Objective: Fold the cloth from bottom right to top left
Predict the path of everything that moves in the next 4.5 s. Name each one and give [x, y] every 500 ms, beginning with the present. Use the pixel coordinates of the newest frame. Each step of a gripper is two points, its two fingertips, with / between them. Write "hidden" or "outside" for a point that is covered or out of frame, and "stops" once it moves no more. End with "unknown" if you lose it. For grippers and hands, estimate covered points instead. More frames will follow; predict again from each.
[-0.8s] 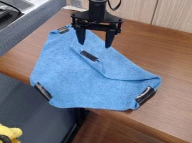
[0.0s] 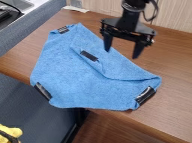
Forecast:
blue cloth: [86, 74] [86, 74] [86, 74] [87, 74] [89, 76] [88, 74] [84, 67] [80, 62] [77, 61] [77, 61]
black robot gripper: [107, 52]/[134, 59] [128, 75]/[156, 88] [133, 93]/[160, 107] [138, 98]/[154, 106] [142, 100]/[150, 104] [143, 88]/[148, 90] [126, 64]/[131, 66] [105, 46]/[109, 46] [93, 49]/[99, 51] [82, 50]/[99, 54]

